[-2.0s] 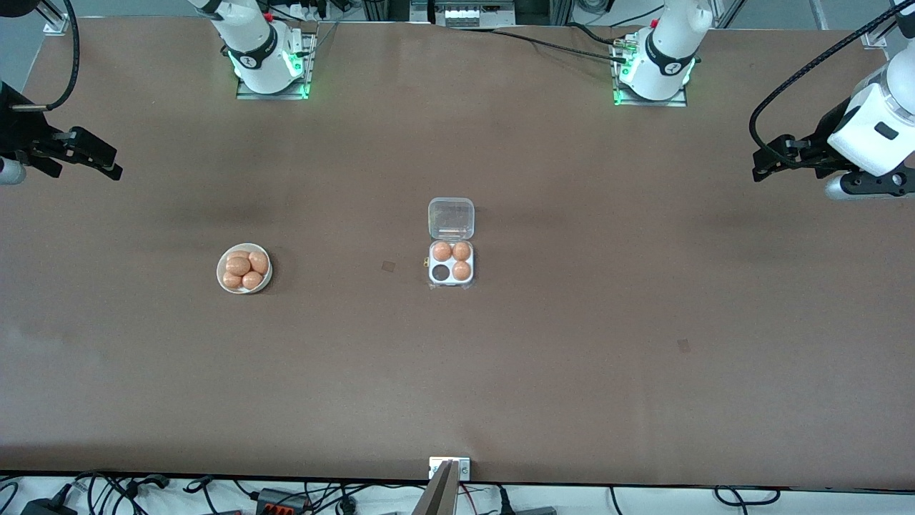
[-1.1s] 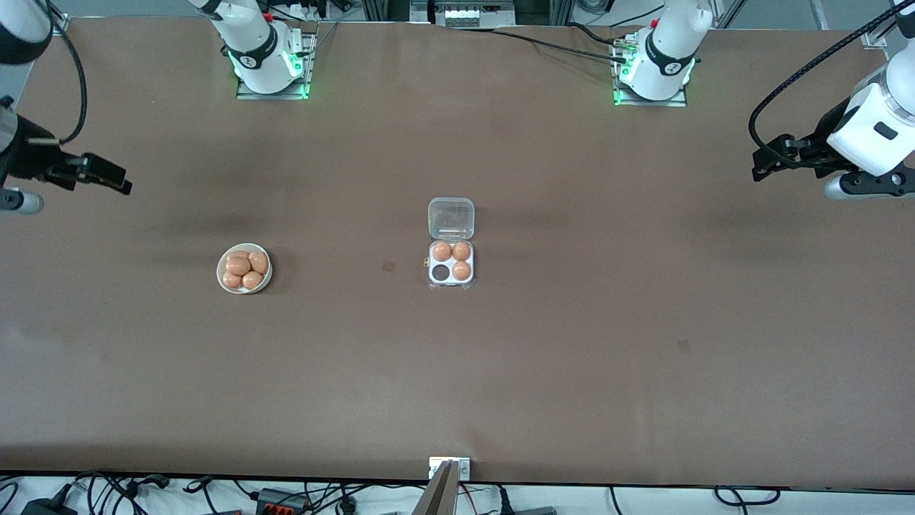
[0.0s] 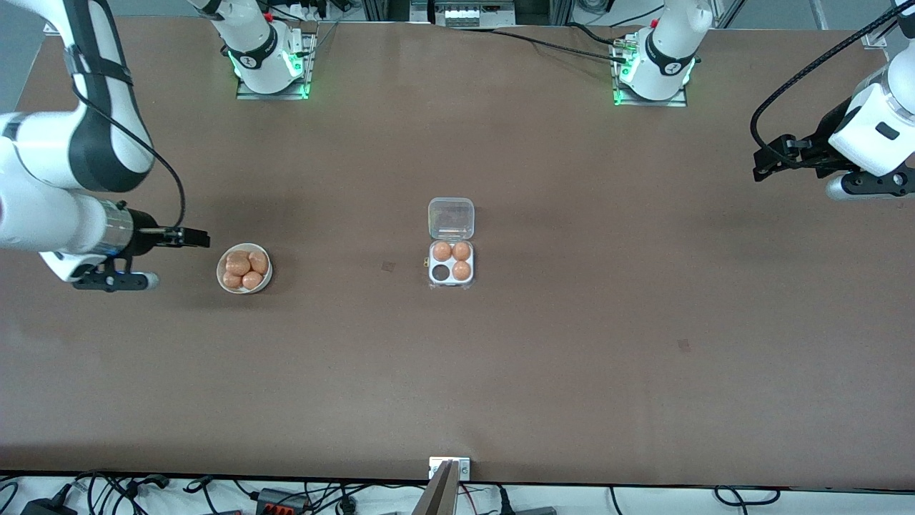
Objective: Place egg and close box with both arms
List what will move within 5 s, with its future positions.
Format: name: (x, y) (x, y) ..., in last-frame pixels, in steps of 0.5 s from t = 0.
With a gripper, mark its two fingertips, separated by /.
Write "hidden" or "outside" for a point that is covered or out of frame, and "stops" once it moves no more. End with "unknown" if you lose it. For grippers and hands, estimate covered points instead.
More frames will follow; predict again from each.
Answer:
brown egg: (239, 266) (239, 266) (239, 266) (239, 266) (239, 266) (236, 268) (305, 270) (374, 268) (420, 269) (439, 269) (440, 270)
robot's right gripper: (164, 242)/(206, 242) (193, 264)/(232, 264) (205, 266)/(240, 265) (215, 266)/(248, 265) (228, 265)/(247, 265) (228, 268)/(246, 267) (284, 277)/(303, 271) (368, 269)/(388, 263) (414, 265)/(433, 261) (427, 266)/(446, 263) (426, 267)/(445, 264)

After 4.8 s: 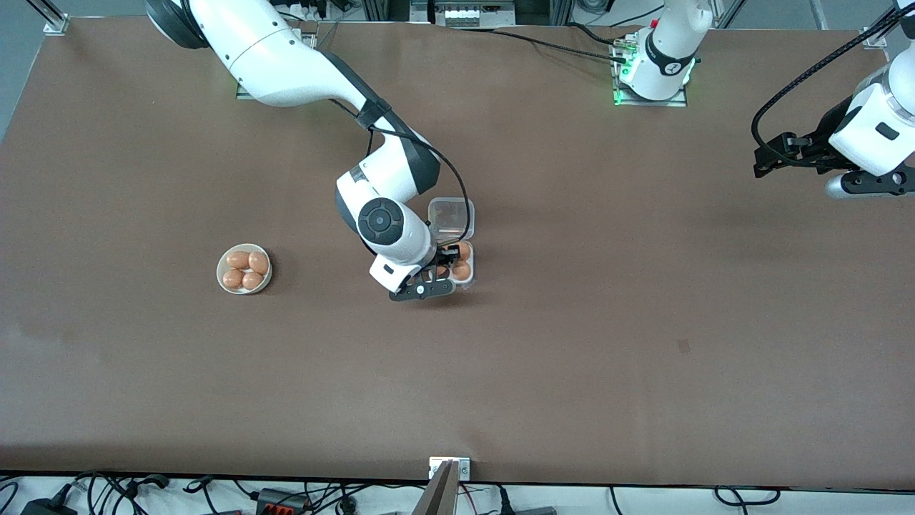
clear plastic egg box lid: (452, 217) (452, 217) (452, 217) (452, 217) (452, 217) (452, 217) (452, 217) (452, 217) (452, 217) (451, 223) (450, 250)
robot's left gripper: (758, 172)/(816, 170) (759, 172)/(817, 170) (762, 173)/(820, 169) (757, 179)/(814, 176) (733, 193)/(787, 194) (680, 182)/(695, 185) (568, 178)/(568, 178) (496, 170)/(496, 170) (449, 168)/(450, 168) (456, 205)/(457, 205) (453, 238)/(454, 238)
robot's right gripper: (426, 267)/(445, 264) (426, 266)/(445, 264) (417, 269)/(454, 264) (340, 282)/(385, 281) (223, 277)/(273, 280) (131, 278)/(183, 285) (29, 244)/(85, 252) (42, 213)/(97, 219) (54, 202)/(109, 207) stops

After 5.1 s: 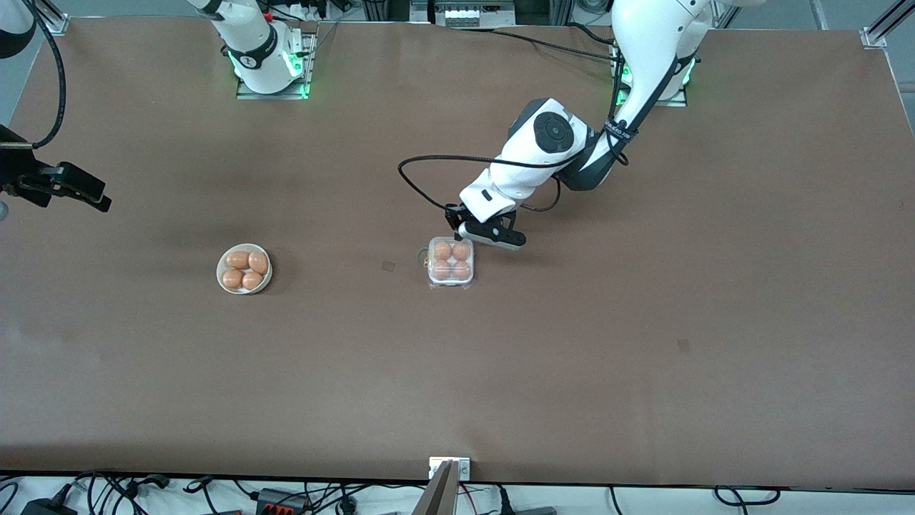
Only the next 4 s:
robot's left gripper: (455, 236)/(457, 236) (522, 227)/(525, 228) (630, 242)/(655, 248) (705, 220)/(763, 231) (756, 188)/(816, 190) (749, 197)/(805, 198) (742, 179)/(799, 181) stops
robot's right gripper: (50, 202)/(105, 206) (54, 203)/(110, 206) (52, 202)/(109, 206) (54, 200)/(111, 204) (56, 200)/(113, 203) (61, 193)/(117, 196) (60, 189)/(117, 192) (60, 180)/(117, 181) (60, 177)/(116, 180)

